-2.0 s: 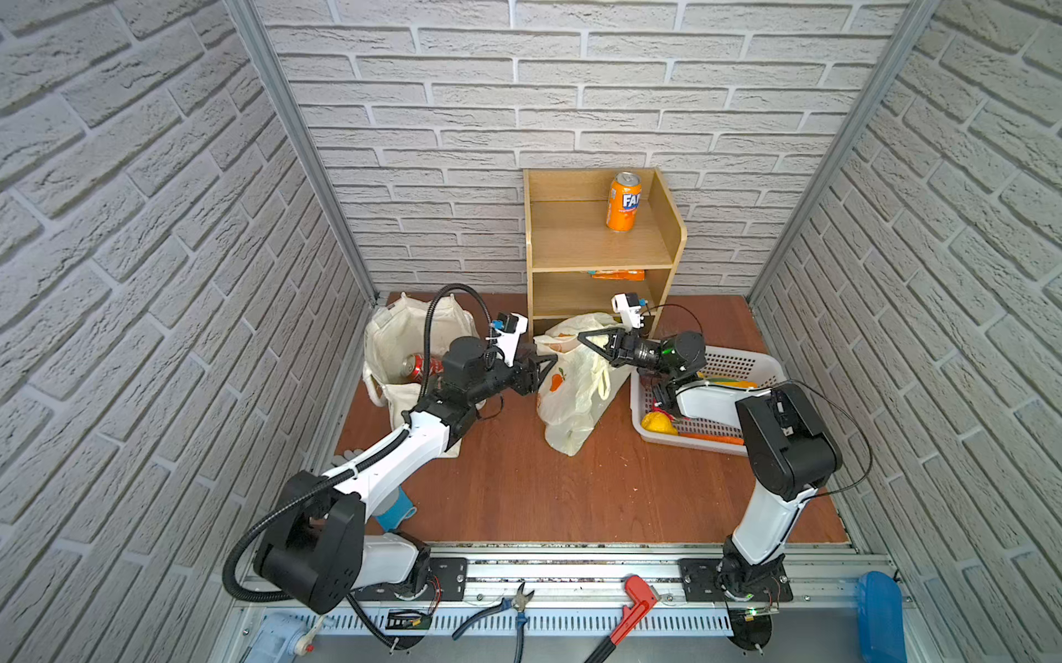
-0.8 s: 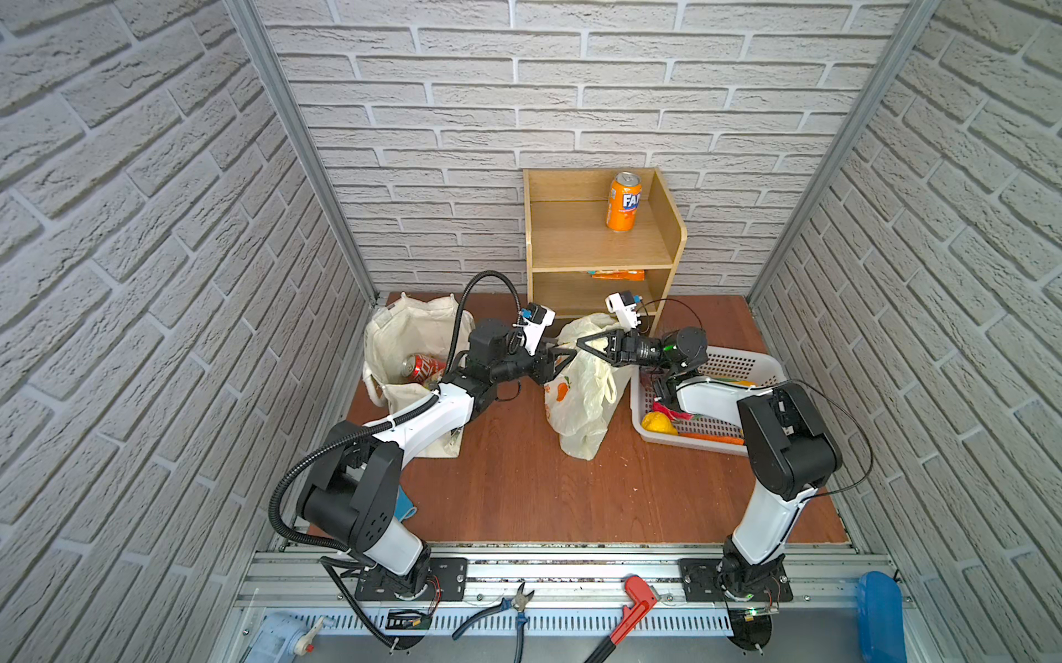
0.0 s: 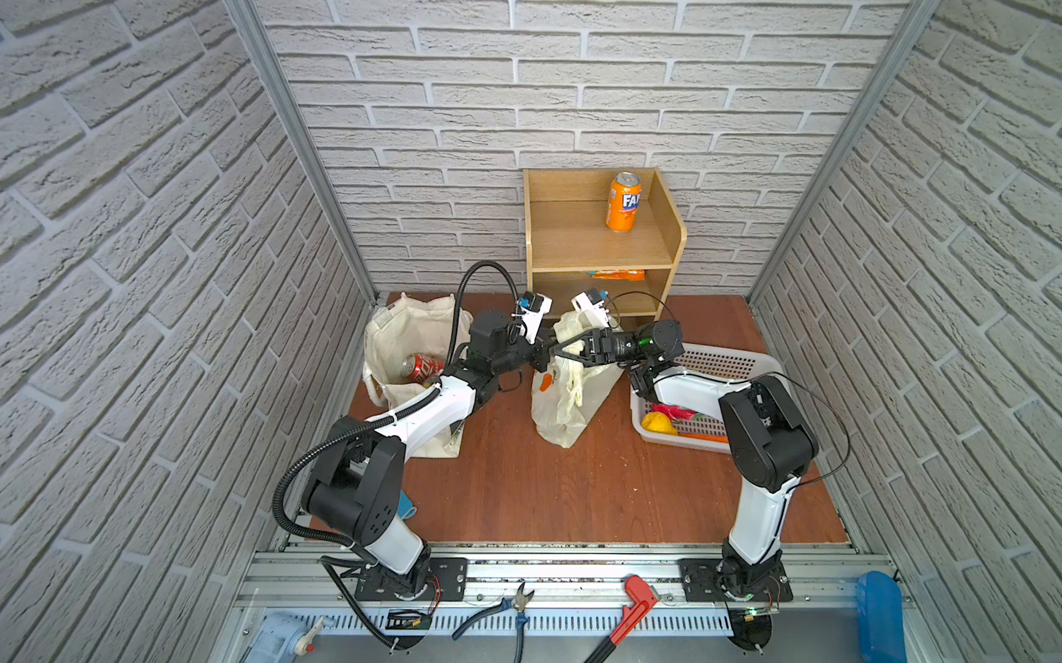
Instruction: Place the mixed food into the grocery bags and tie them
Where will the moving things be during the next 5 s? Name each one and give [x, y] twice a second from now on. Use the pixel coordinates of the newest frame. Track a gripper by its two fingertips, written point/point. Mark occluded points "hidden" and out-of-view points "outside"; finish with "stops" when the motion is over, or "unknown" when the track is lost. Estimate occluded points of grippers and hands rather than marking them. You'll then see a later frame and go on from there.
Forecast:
robot's right gripper: [555, 349]/[551, 351] [569, 345]/[563, 349] [582, 340]/[575, 346] [598, 337]/[592, 345] [609, 330]/[613, 341] [619, 355]/[640, 357] [593, 332]/[618, 330] [579, 331]/[604, 329] [568, 344]/[590, 343] [556, 356]/[575, 355] [555, 356]/[556, 356]

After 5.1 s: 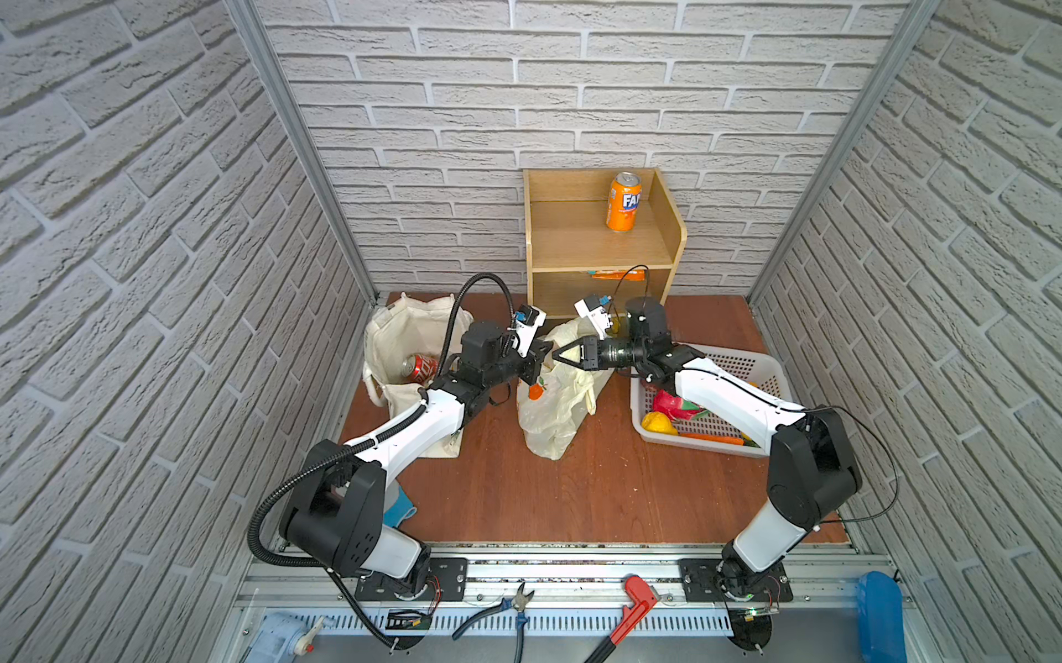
robot's left gripper: [552, 345]/[553, 346] [554, 351]/[561, 357] [521, 334]/[538, 343] [516, 323]/[538, 334] [548, 324]/[558, 332] [556, 333]/[562, 338] [555, 340]/[565, 346] [557, 336]/[568, 343] stops
robot's right gripper: [554, 355]/[554, 355] [561, 323]/[560, 324] [564, 324]/[564, 325] [564, 326]/[564, 326] [563, 327]/[563, 327] [563, 327]/[563, 327] [563, 327]/[563, 328] [563, 327]/[563, 327] [563, 327]/[563, 327] [564, 326]/[563, 328] [578, 334]/[577, 338]

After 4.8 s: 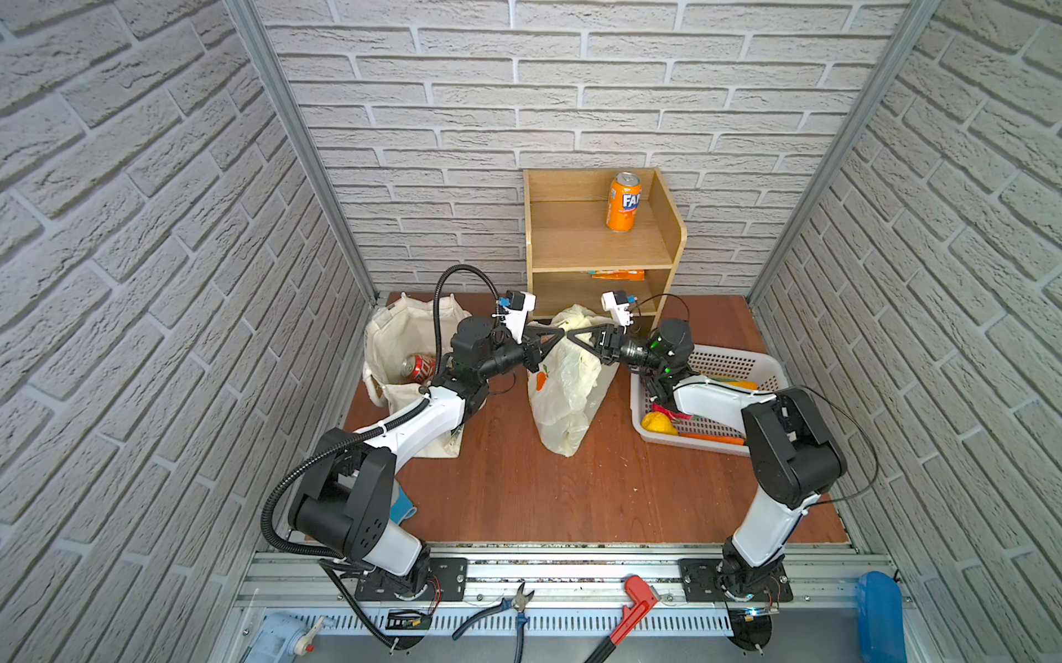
robot's left gripper: [562, 332]/[562, 332] [559, 334]/[559, 334] [554, 335]/[554, 335] [553, 335]/[554, 335] [554, 335]/[554, 335] [548, 332]/[548, 332] [528, 325]/[528, 325] [515, 322]/[515, 322] [506, 325]/[507, 325] [506, 335]/[506, 335] [507, 338]/[507, 338]
robot's right gripper: [569, 334]/[568, 338] [589, 340]/[590, 344] [610, 372]/[618, 373] [592, 393]/[605, 389] [577, 381]/[590, 377] [594, 377]/[594, 376] [626, 382]/[627, 382] [641, 378]/[642, 378] [639, 373]/[639, 373] [654, 384]/[654, 384] [662, 388]/[662, 388]

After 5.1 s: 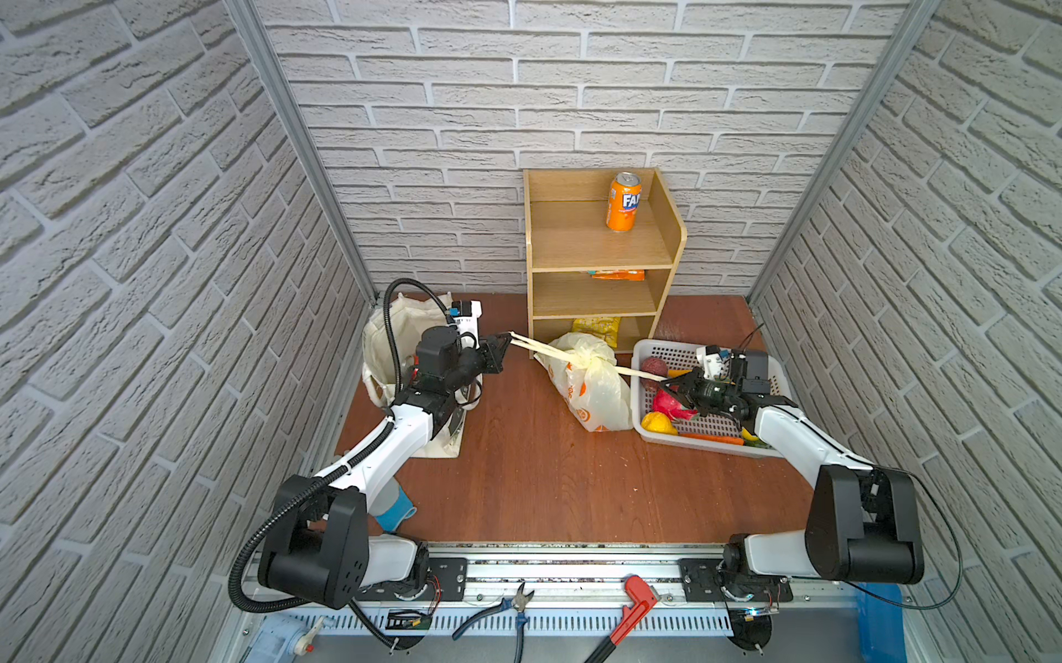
robot's left gripper: [507, 335]/[507, 335] [545, 307]/[545, 307] [589, 328]/[589, 328] [589, 328]/[589, 328] [590, 331]/[590, 331] [591, 327]/[591, 327] [593, 327]/[593, 327] [587, 327]/[596, 329] [535, 307]/[558, 313] [530, 362]/[558, 369] [536, 354]/[571, 362]
robot's right gripper: [662, 384]/[662, 385] [633, 355]/[634, 355] [589, 336]/[590, 336] [585, 349]/[585, 349] [579, 340]/[583, 340] [566, 339]/[574, 339] [564, 333]/[571, 334] [568, 334]/[569, 334] [573, 339]/[574, 339] stops

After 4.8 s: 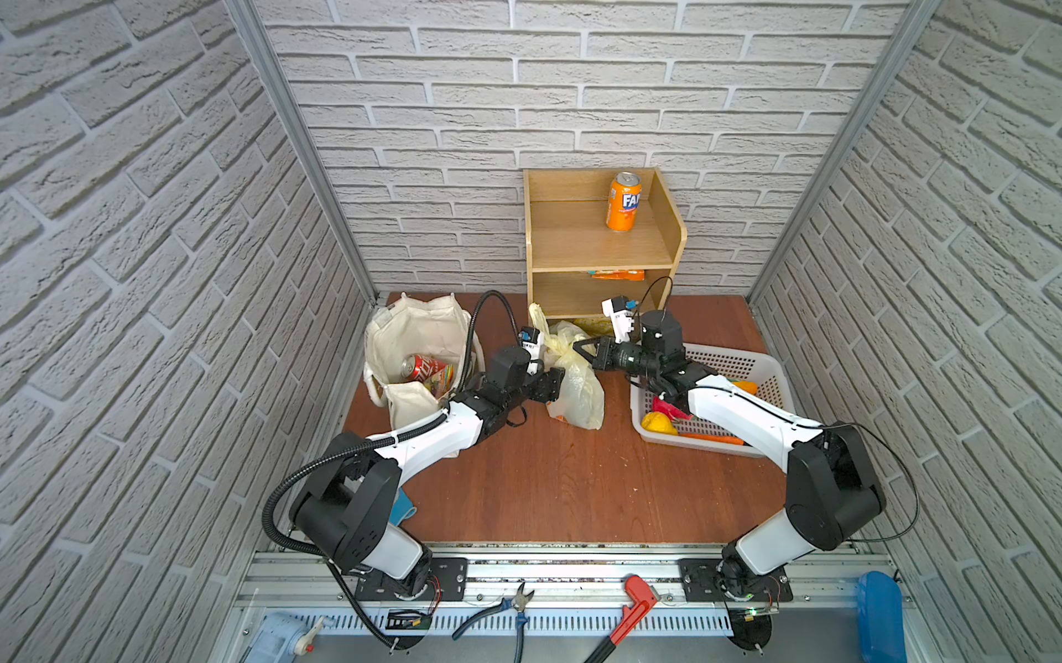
pale yellow plastic bag: [573, 378] [573, 378] [572, 378] [571, 378] [572, 380] [573, 382] [575, 384] [576, 383] [576, 378] [551, 359] [490, 318]
robot's left gripper: [534, 364]/[563, 371] [537, 352]/[573, 363] [530, 345]/[566, 360] [527, 350]/[563, 349] [534, 340]/[564, 322] [543, 353]/[574, 332] [556, 352]/[569, 344] [563, 354]/[564, 354] [566, 347]/[567, 347] [562, 331]/[562, 331] [512, 286]/[513, 286]
robot's right gripper: [575, 345]/[576, 345] [578, 343]/[579, 343] [580, 342]/[580, 342] [579, 343]/[580, 343] [578, 350]/[578, 350] [577, 354]/[577, 354] [576, 360]/[576, 360] [584, 358]/[592, 356] [636, 342]/[648, 345] [642, 345]/[656, 350] [624, 353]/[636, 358]

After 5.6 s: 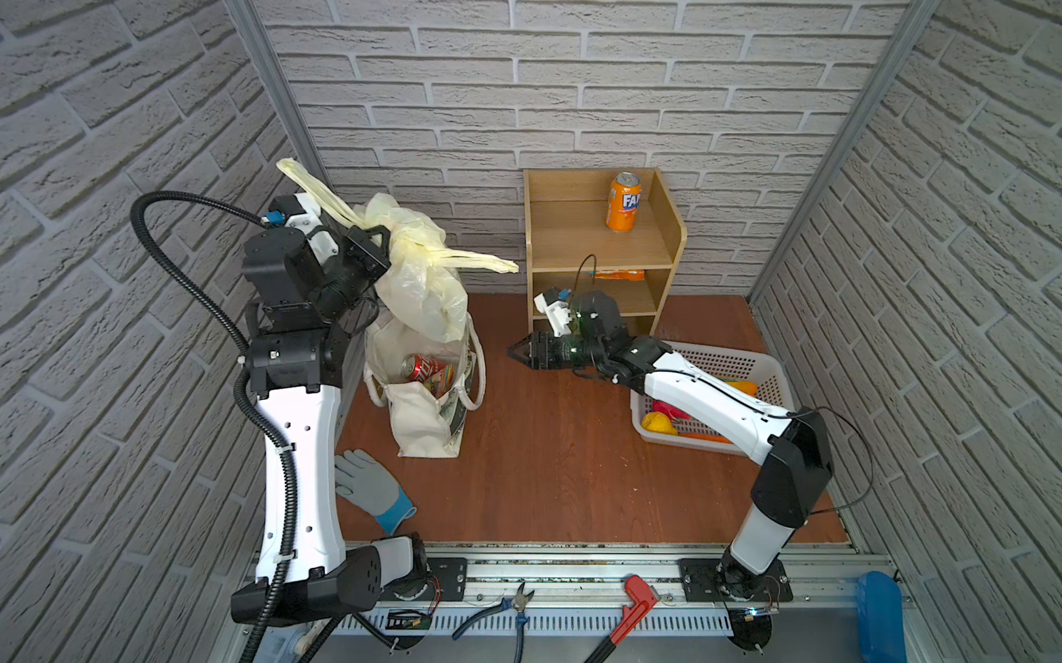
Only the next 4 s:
pale yellow plastic bag: [417, 270] [419, 279] [422, 288] [438, 310] [459, 334] [470, 349] [475, 358] stops
cream canvas tote bag: [418, 371] [427, 378] [436, 385] [451, 392] [466, 396] stops
red soda can: [422, 366] [428, 373] [434, 379] [442, 386] hidden hidden hidden hidden hidden
robot's left gripper: [385, 231]/[386, 231] [365, 230]/[366, 229] [383, 243]/[383, 242] [410, 268]/[410, 267] [448, 306]/[448, 306] [464, 346]/[464, 345] [461, 357]/[461, 357] [463, 357]/[464, 356] [472, 359]/[472, 359]
robot's right gripper: [508, 352]/[524, 352] [455, 358]/[473, 357] [474, 360]/[475, 360] [497, 362]/[498, 361] [511, 364]/[511, 364] stops

